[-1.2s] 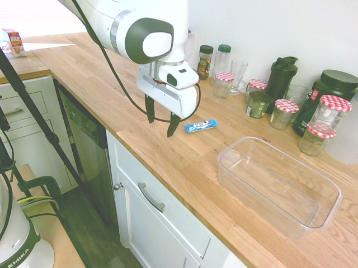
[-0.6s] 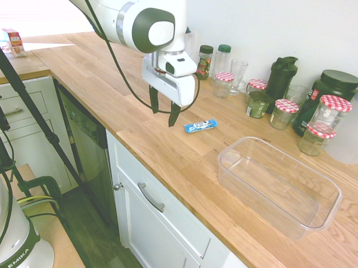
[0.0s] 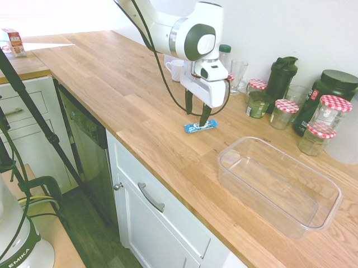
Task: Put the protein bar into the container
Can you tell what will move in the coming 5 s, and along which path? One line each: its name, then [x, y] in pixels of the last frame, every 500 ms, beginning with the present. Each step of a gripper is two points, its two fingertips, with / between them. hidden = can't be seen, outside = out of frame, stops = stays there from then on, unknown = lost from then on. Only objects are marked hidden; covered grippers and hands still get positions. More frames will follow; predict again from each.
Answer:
blue protein bar: [201, 126] [201, 126] [201, 126] [200, 125] [199, 123] [204, 118] [225, 121] [240, 152] [254, 166] [263, 170] [264, 175]
gripper: [202, 124]/[190, 113] [207, 127]/[195, 115] [207, 129]/[195, 118] [204, 129]/[195, 121] [200, 127]/[196, 123] [203, 114]/[202, 113] [224, 121]/[222, 119] [242, 157]/[240, 153] [257, 167]/[255, 164] [262, 172]/[260, 169] [263, 177]/[261, 173]

